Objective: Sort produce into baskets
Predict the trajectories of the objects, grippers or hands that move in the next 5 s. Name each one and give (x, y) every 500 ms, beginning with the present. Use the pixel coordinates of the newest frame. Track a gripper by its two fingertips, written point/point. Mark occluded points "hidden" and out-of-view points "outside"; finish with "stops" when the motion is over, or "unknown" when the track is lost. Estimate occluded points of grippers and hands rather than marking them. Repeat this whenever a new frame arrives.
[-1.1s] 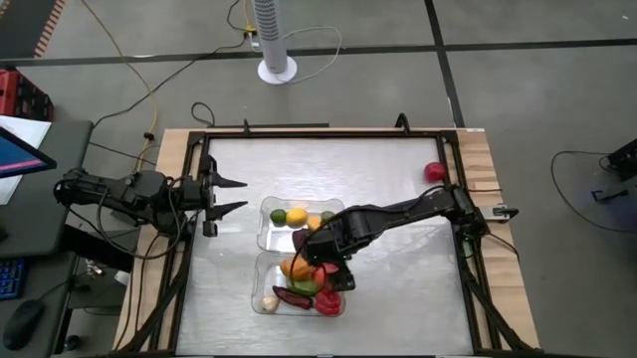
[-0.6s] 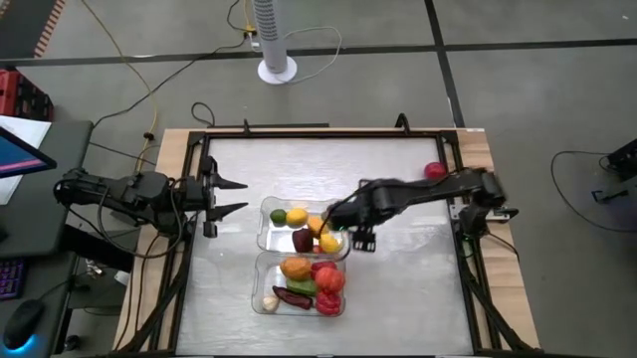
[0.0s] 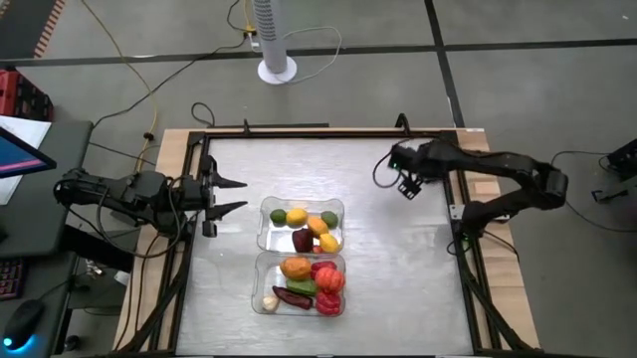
red pomegranate: hidden (435, 172) (436, 173) (412, 180) (339, 219) (320, 258) (316, 246) (311, 240) stops
dark red apple: (303, 240) (303, 240) (303, 240) (303, 240) (303, 240) (303, 240) (297, 237) (290, 236) stops
robot's left gripper: (247, 186)/(248, 201) (248, 187)/(248, 202) (248, 187)/(248, 202) (247, 185)/(248, 200) (246, 183)/(248, 198) (252, 185)/(253, 200) (252, 184)/(253, 199) (247, 187)/(248, 203) (236, 172)/(240, 185) (228, 176)/(231, 188) (234, 182)/(237, 193)
robot's right gripper: (412, 183)/(428, 167) (425, 181)/(443, 165) (427, 181)/(443, 166) (407, 187)/(421, 173) (336, 229)/(339, 207) (321, 272)/(316, 248) (317, 240)/(320, 214) (332, 227)/(337, 201) (368, 219)/(371, 194) (384, 208)/(388, 187) (398, 198)/(402, 179)

